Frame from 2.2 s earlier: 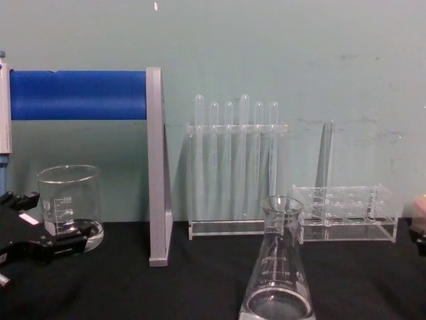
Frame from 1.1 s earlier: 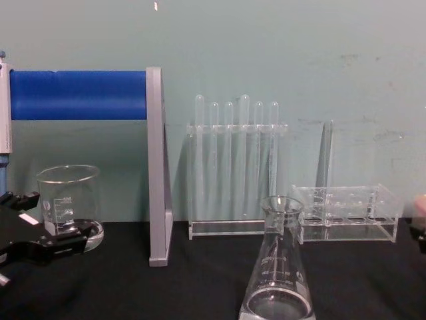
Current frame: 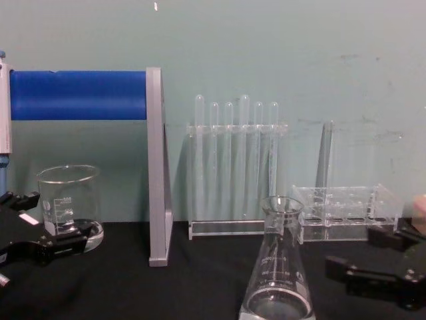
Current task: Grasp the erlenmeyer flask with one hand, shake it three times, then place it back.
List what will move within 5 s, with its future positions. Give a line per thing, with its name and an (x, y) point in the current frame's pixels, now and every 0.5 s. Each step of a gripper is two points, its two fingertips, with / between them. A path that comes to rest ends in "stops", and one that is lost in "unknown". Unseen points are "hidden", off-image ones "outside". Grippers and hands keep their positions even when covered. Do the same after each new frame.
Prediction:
glass erlenmeyer flask: (278, 272) (278, 272) (278, 272) (278, 272) (278, 272) (279, 272) (282, 268) (283, 247) (285, 233) (257, 234) (211, 242)
robot's right gripper: (331, 261)/(371, 231) (284, 253)/(325, 226) (260, 241)/(302, 217) (249, 232)/(292, 210) (249, 231)/(292, 208) (256, 226)/(283, 212) (261, 224)/(280, 214) (261, 188)/(281, 179) (267, 179)/(287, 170) (250, 168)/(272, 160) (183, 183)/(206, 172)

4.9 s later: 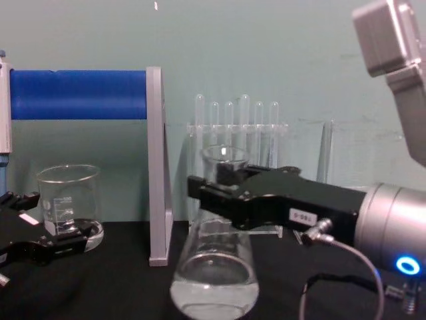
glass erlenmeyer flask: (218, 240) (206, 242) (279, 211) (349, 190) (342, 192) (278, 206) (249, 217) (296, 201) (340, 188) (347, 187) (304, 197)
robot's right gripper: (192, 180)/(215, 170) (170, 186)/(194, 174) (257, 155)/(280, 148) (340, 139)/(363, 134) (330, 140)/(353, 135) (255, 151)/(278, 144) (213, 165)/(237, 156) (259, 151)/(282, 144) (331, 134)/(354, 129) (344, 134)/(367, 129) (290, 144)/(313, 139)

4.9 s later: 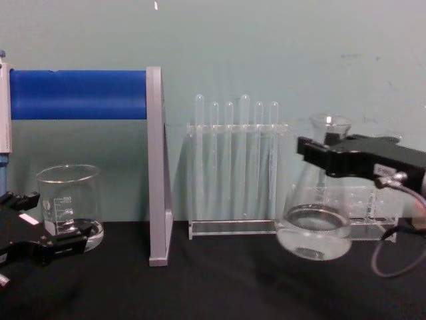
glass erlenmeyer flask: (318, 193) (248, 213) (202, 235) (257, 217) (312, 200) (351, 187) (326, 196) (304, 203) (292, 208) (288, 229) (287, 251)
robot's right gripper: (305, 141)/(328, 137) (228, 156)/(251, 149) (176, 174)/(201, 164) (204, 164)/(228, 155) (293, 141)/(315, 136) (346, 134)/(369, 130) (320, 142)/(343, 137) (278, 150)/(301, 143) (271, 153)/(294, 147) (268, 174)/(291, 167) (265, 198)/(287, 190)

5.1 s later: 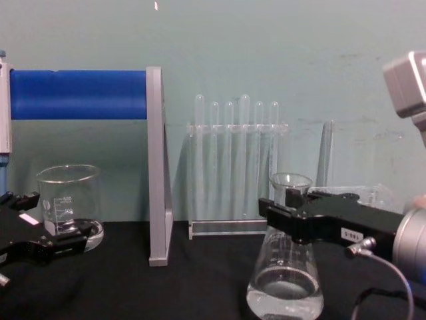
glass erlenmeyer flask: (286, 255) (287, 265) (287, 269) stops
robot's right gripper: (265, 202)/(286, 194) (264, 215)/(286, 207) (265, 222)/(286, 214) (265, 224)/(287, 216) (262, 227)/(290, 216) (252, 231)/(300, 212) (260, 236)/(307, 217) (295, 258)/(341, 232) (366, 235)/(415, 213) (399, 197)/outside (387, 203)/outside

